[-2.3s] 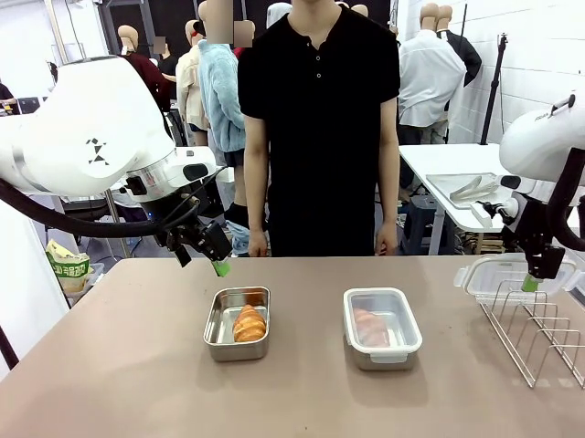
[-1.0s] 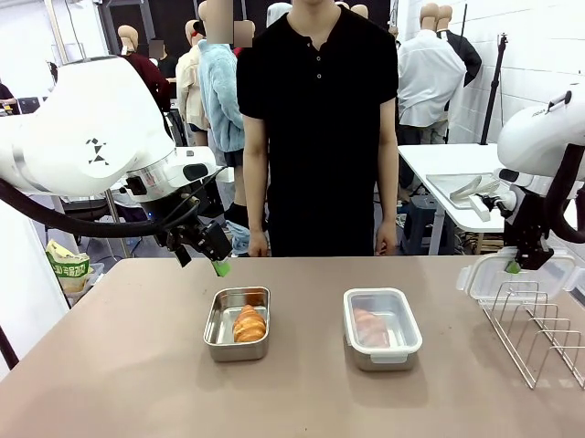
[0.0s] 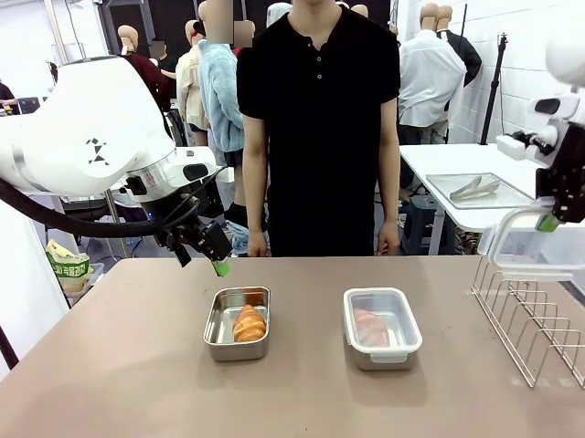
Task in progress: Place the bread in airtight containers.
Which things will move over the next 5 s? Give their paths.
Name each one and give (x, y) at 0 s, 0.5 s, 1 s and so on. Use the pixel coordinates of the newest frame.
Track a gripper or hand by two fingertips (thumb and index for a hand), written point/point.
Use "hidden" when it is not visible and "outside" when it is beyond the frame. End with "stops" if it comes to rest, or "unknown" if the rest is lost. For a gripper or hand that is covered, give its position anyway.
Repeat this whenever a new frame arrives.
clear plastic lid with white rim: (541, 243) (525, 181) (428, 138) (390, 143) stops
hand on the left: (264, 256)/(256, 265) (265, 256)/(257, 265) (265, 256)/(257, 265) (264, 256)/(256, 265) (265, 256)/(256, 265) (275, 247)/(270, 256) (318, 199)/(325, 210) (356, 157)/(373, 169) stops
hand on the right: (379, 253)/(388, 259) (378, 254)/(388, 260) (378, 254)/(387, 260) (377, 254)/(386, 260) (377, 254)/(386, 260) (383, 236)/(394, 245) (406, 160)/(424, 176) (412, 144)/(428, 144) stops
robot's right gripper: (541, 234)/(543, 236) (523, 177)/(526, 179) (434, 127)/(437, 129) (395, 138)/(397, 140) stops

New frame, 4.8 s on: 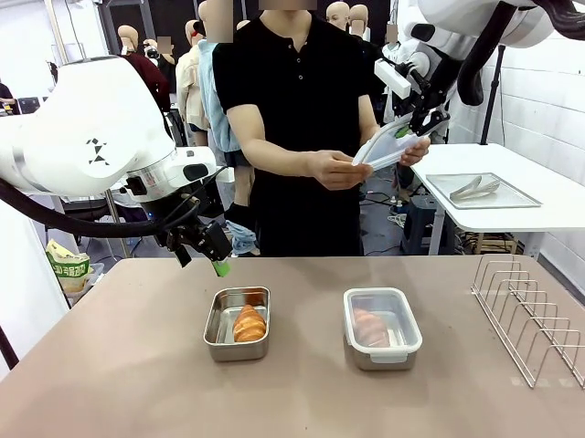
clear plastic lid with white rim: (391, 142) (392, 147) (390, 147) (389, 148) (377, 151) (349, 161) (297, 212) (251, 283) (237, 313) stops
hand on the left: (356, 160)/(373, 169) (357, 162)/(374, 171) (356, 162)/(373, 172) (355, 164)/(371, 173) (342, 168)/(357, 177) (313, 178)/(325, 186) (268, 217)/(265, 226) (228, 279)/(211, 288) (215, 311)/(196, 321) (217, 307)/(196, 321) (224, 295)/(199, 314)
hand on the right: (411, 142)/(430, 141) (413, 143)/(431, 142) (412, 144)/(430, 144) (411, 145)/(429, 146) (401, 146)/(410, 153) (380, 148)/(366, 169) (327, 200)/(322, 220) (280, 274)/(294, 288) (265, 304)/(285, 321) (264, 306)/(282, 327) (260, 310)/(272, 332)
robot's right gripper: (396, 137)/(398, 140) (391, 128)/(407, 144) (388, 120)/(416, 147) stops

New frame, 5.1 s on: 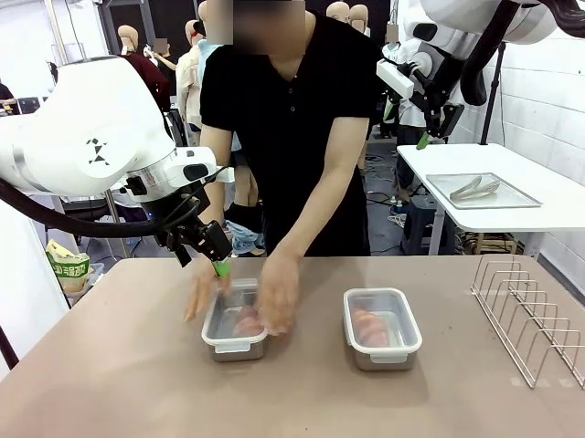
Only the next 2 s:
hand on the left: (225, 292)/(199, 313) (245, 291)/(237, 304) (261, 255)/(236, 259) (244, 253)/(233, 259) (255, 258)/(249, 266)
hand on the right: (260, 311)/(271, 333) (219, 337)/(226, 354) (271, 234)/(271, 250) (359, 244)/(365, 252) (366, 254)/(374, 261)

